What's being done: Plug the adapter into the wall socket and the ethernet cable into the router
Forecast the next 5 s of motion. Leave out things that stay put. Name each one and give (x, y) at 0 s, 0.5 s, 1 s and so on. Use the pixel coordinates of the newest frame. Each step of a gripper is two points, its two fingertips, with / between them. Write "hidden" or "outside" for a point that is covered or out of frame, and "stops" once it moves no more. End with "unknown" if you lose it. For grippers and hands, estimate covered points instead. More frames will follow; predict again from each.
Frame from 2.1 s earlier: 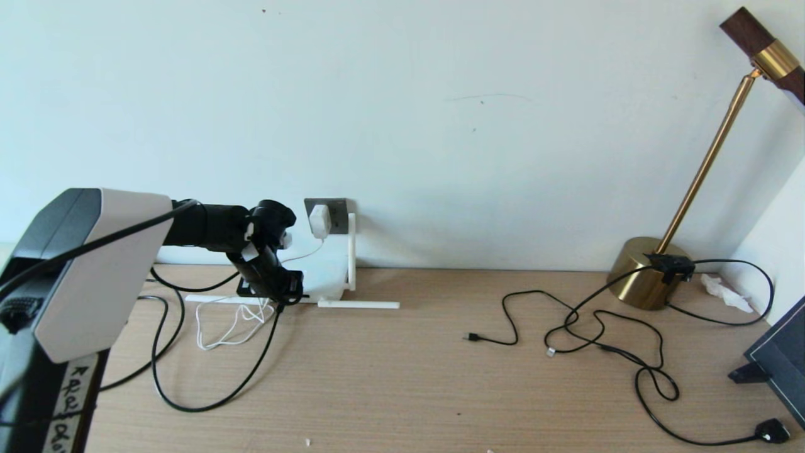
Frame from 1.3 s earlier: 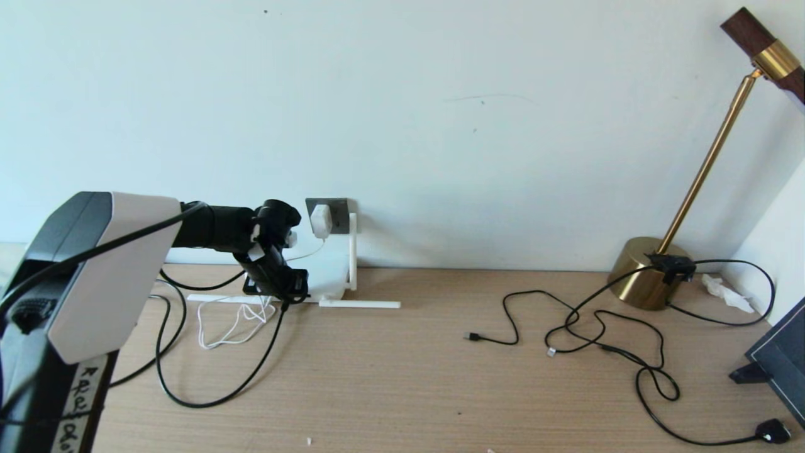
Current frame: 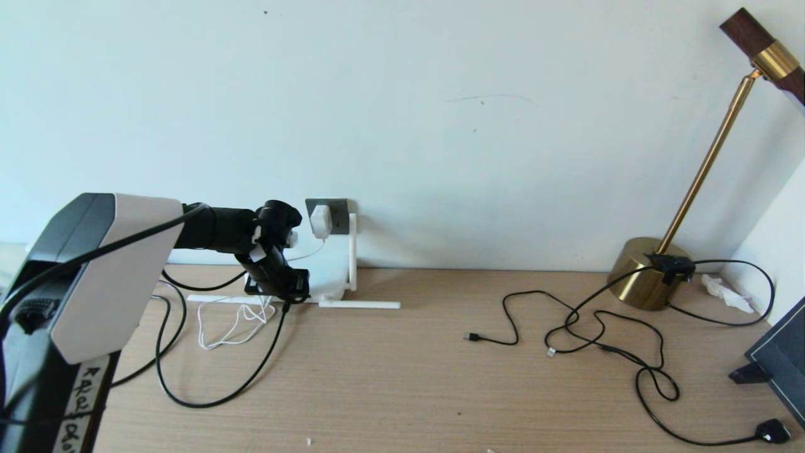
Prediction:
left gripper: (283, 301)/(291, 301) (281, 301)/(291, 301) (267, 299)/(301, 300) (261, 303)/(304, 306) (259, 316)/(304, 320) (271, 340)/(295, 346) (283, 362)/(287, 369) (294, 363)/(299, 371) (309, 343)/(318, 354) (297, 330)/(307, 341) (291, 340)/(297, 346)

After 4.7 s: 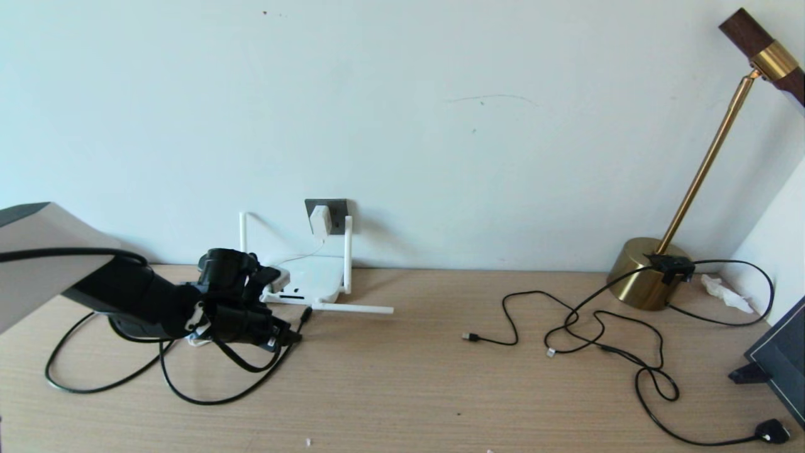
black ethernet cable: (170, 355) (169, 358) (174, 361) (187, 352) (198, 344) (208, 341) (217, 334) (227, 321) (259, 324) (280, 333) (293, 337)
left gripper: (293, 331)/(302, 338) (289, 347)/(293, 353) (283, 355)/(286, 362) (289, 338)/(291, 345) (297, 324)/(298, 332) (316, 314)/(316, 322) (333, 299)/(333, 307) (352, 277)/(352, 284) (414, 285)/(415, 293) (439, 298)/(440, 306) (449, 306)/(450, 313)
right gripper: outside outside outside outside outside outside outside (685, 315)/(685, 322) (610, 245)/(603, 285) (566, 224)/(564, 285) (544, 225)/(545, 292)

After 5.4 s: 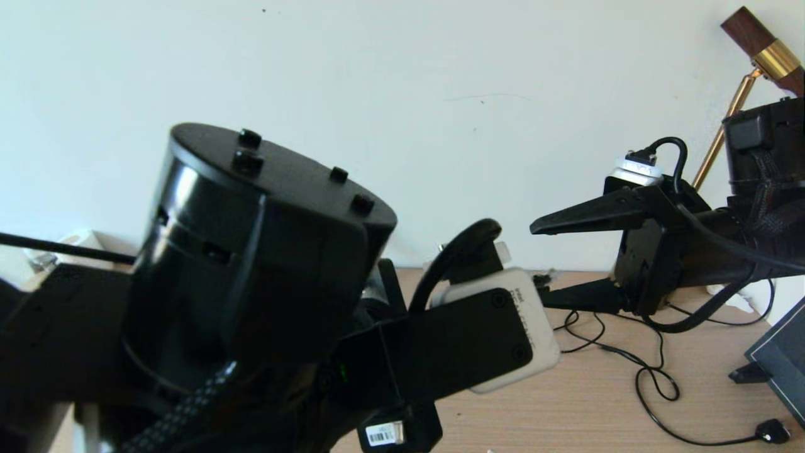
left gripper: (455, 311)/(457, 318) (445, 312)/(446, 320) (449, 309)/(450, 317) (454, 304)/(458, 316) (456, 286)/(472, 327) (423, 241)/(440, 340) (469, 235)/(478, 342) (515, 229)/(516, 345) (543, 223)/(540, 344) stops
right gripper: (531, 228)/(533, 298) (525, 247)/(527, 294) (526, 259)/(528, 289) (526, 269)/(528, 287) (522, 274)/(525, 292) (532, 261)/(536, 281) (537, 265)/(541, 286) (542, 269)/(546, 290) (544, 273)/(548, 294) stops

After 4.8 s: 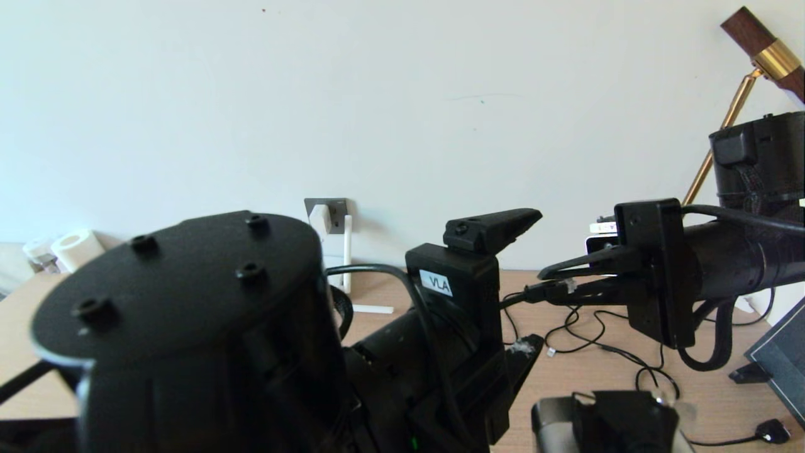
black ethernet cable: (307, 347) (307, 350) (310, 352) (311, 352) (312, 352) (312, 352) (303, 352) (272, 358) (239, 374) (215, 382) (197, 382)
left gripper: (541, 214)/(542, 337) (540, 227)/(541, 348) (545, 237)/(545, 351) (547, 268)/(546, 326) (549, 288)/(548, 308) (549, 291)/(547, 305) (523, 290)/(527, 301) (463, 269)/(469, 277) (389, 296)/(397, 299) (321, 326)/(329, 328) (282, 331)/(289, 332)
right gripper: (538, 274)/(542, 297) (541, 277)/(545, 299) (543, 280)/(548, 303) (544, 281)/(549, 303) (546, 281)/(550, 303) (542, 278)/(547, 322) (551, 245)/(557, 316) (628, 288)/(657, 336) (722, 374)/(757, 429) outside outside

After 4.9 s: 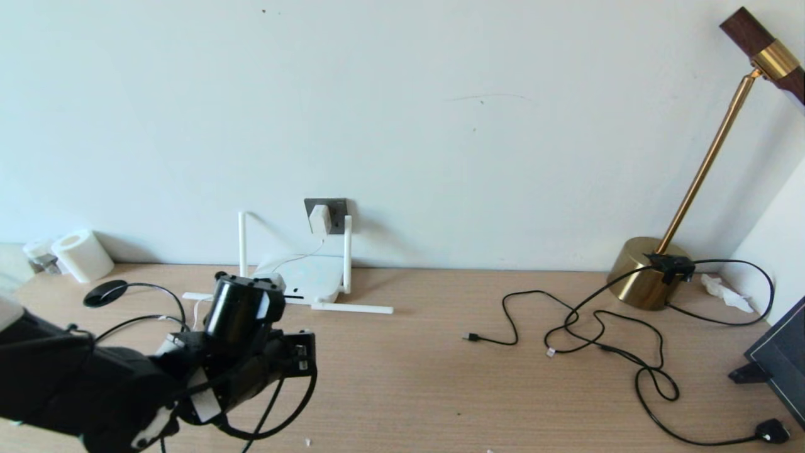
black ethernet cable: (201, 384) (187, 377) (184, 371) (182, 369) (184, 366) (185, 365) (186, 364) (187, 361) stops
left gripper: (286, 335)/(293, 336) (271, 319)/(279, 321) (278, 316)/(286, 317) (278, 315)/(286, 316) (282, 311)/(289, 312) (283, 310)/(291, 311) (284, 308)/(292, 310) (287, 305)/(294, 307) stops

